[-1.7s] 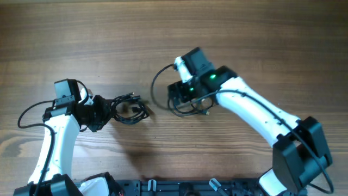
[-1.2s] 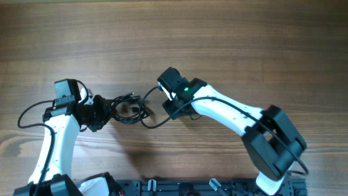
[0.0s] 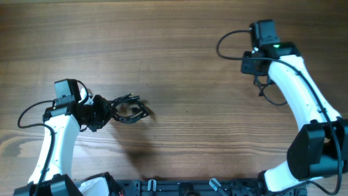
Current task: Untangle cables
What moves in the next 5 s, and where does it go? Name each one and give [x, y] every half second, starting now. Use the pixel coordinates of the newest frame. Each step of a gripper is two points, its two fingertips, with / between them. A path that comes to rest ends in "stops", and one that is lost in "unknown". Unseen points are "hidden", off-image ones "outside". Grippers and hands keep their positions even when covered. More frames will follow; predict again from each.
thin black cable: [269, 89] [266, 84] [265, 80] stops
robot's left gripper: [114, 112]/[116, 110] [114, 113]/[116, 109] [114, 98]/[117, 94] [111, 102]/[126, 85] [112, 101]/[126, 86] [113, 71]/[113, 71] [112, 101]/[112, 101] [134, 126]/[138, 124] [135, 122]/[139, 120] [119, 108]/[128, 102] [118, 113]/[131, 104]
robot's right gripper: [254, 67]/[254, 67] [257, 64]/[283, 71] [230, 61]/[252, 70] stops

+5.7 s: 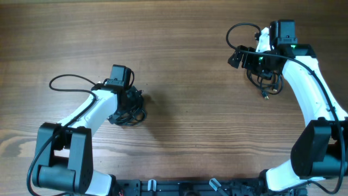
black USB cable: [129, 110] [125, 115] [123, 119] [124, 119] [126, 119] [126, 119] [127, 118] [127, 117] [127, 116] [136, 108] [139, 109]
coiled black cable: [127, 108] [123, 112] [121, 116] [122, 116] [124, 115] [124, 115] [125, 115] [126, 113] [127, 112] [135, 105] [138, 106]
robot's left gripper: [116, 115]/[136, 100] [129, 108]/[129, 108] [121, 98]/[123, 97] [122, 103]/[123, 103] [133, 106]/[134, 105] [133, 106]/[135, 105] [135, 104]/[135, 104] [134, 94]/[134, 94] [110, 117]/[111, 116] [125, 111]/[125, 111] [130, 110]/[130, 110]
robot's right gripper: [229, 61]/[251, 70] [229, 61]/[251, 70] [229, 61]/[251, 70] [229, 61]/[251, 70] [229, 61]/[251, 70] [230, 54]/[250, 65] [211, 67]/[230, 76] [176, 80]/[198, 81] [150, 94]/[172, 87] [148, 103]/[170, 97] [143, 117]/[152, 116]

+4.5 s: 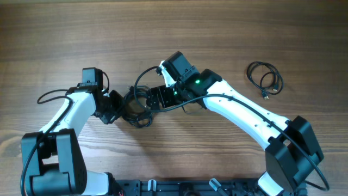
black USB cable: [137, 108] [139, 109] [141, 110] [142, 111] [144, 111] [146, 105] [144, 106] [141, 105] stops
coiled black cable: [136, 105] [138, 106] [140, 107] [141, 108] [142, 108] [144, 103] [143, 104] [139, 104] stops
robot's left gripper: [125, 111]/[125, 111] [131, 110]/[132, 110] [137, 109]/[137, 109] [135, 106]/[135, 106] [134, 104]/[135, 104] [141, 108]/[141, 108] [139, 112]/[139, 111] [135, 107]/[135, 107] [131, 110]/[132, 109] stops
robot's right gripper: [147, 104]/[169, 98] [142, 118]/[152, 117] [142, 120]/[151, 120] [143, 121]/[150, 120] [150, 124]/[158, 124] [154, 110]/[160, 109] [148, 116]/[160, 114] [140, 123]/[149, 120] [142, 119]/[151, 117] [140, 123]/[150, 121] [145, 120]/[145, 120]

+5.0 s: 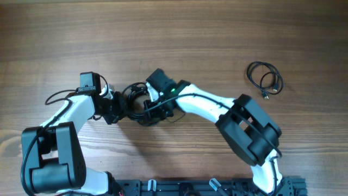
black USB cable: [141, 105] [142, 102] [146, 105] [144, 107] [144, 107] [142, 108] [139, 112] [139, 112] [141, 111] [146, 109] [148, 108]
coiled black cable: [139, 104] [140, 103] [143, 106] [140, 108] [140, 108] [139, 109] [135, 112] [136, 112] [138, 111] [144, 110] [146, 109]
robot's left gripper: [132, 111]/[132, 110] [133, 111]/[134, 110] [132, 114]/[133, 113] [130, 116]/[131, 114] [128, 113]/[137, 104] [141, 114]/[152, 109] [142, 110]/[145, 109] [141, 113]/[145, 111] [144, 113]/[145, 113] [154, 107]/[154, 107] [157, 106]/[157, 106]
robot's right gripper: [145, 120]/[145, 120] [151, 95]/[151, 95] [176, 76]/[176, 76] [169, 103]/[171, 104] [170, 106]/[176, 107] [173, 103]/[182, 103] [173, 103]/[182, 103] [173, 103]/[183, 103] [171, 105]/[181, 104] [164, 108]/[171, 107] [163, 106]/[164, 106]

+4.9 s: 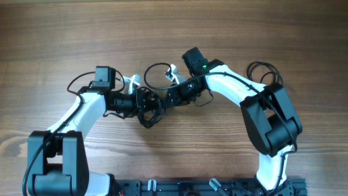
black USB cable: [151, 107] [139, 112] [143, 112] [151, 110] [152, 107] [151, 107] [150, 105] [149, 105] [146, 105] [143, 107] [147, 108]
coiled black cable: [148, 108] [137, 113] [140, 113] [147, 111] [148, 108] [147, 108] [147, 106] [146, 106] [143, 107] [138, 109] [143, 110]
robot's left gripper: [157, 106]/[157, 106] [151, 107]/[151, 107] [134, 110]/[135, 110] [154, 107]/[154, 107] [153, 104]/[153, 104] [153, 103]/[153, 103] [153, 102]/[153, 101] [150, 104]/[150, 104] [145, 104]/[145, 104] [143, 104]/[143, 103] [149, 105]/[149, 105]
robot's right gripper: [163, 106]/[165, 106] [163, 102]/[164, 102] [181, 89]/[181, 89] [166, 101]/[172, 101] [163, 99]/[169, 99] [163, 101]/[168, 102] [161, 101]/[161, 101] [162, 99]/[162, 99] [164, 96]/[164, 96] [167, 101]/[168, 101] [166, 108]/[166, 108]

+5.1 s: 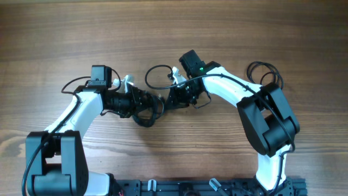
black USB cable: [148, 108] [155, 108] [157, 109] [161, 110] [162, 106] [162, 100] [159, 97] [149, 100] [144, 103] [147, 106] [153, 107]
coiled black cable: [145, 110] [150, 109] [151, 109] [156, 110] [166, 104] [177, 96] [186, 91] [187, 91] [187, 92] [186, 92] [185, 87]
robot's left gripper: [152, 105]/[152, 105] [155, 109]/[155, 109] [155, 110]/[155, 110] [162, 115]/[162, 115] [160, 115]/[160, 115] [141, 103]/[141, 103] [120, 106]/[120, 106] [86, 116]/[86, 116] [92, 116]/[92, 116] [98, 114]/[98, 114] [111, 113]/[112, 110]
robot's right gripper: [165, 108]/[167, 108] [167, 98]/[175, 99] [156, 103]/[161, 102] [156, 103]/[157, 103] [189, 93]/[190, 93] [195, 89]/[196, 89] [201, 88]/[202, 88] [201, 88]/[202, 88] [192, 83]/[204, 82] [184, 82]/[199, 81] [177, 94]/[177, 94]

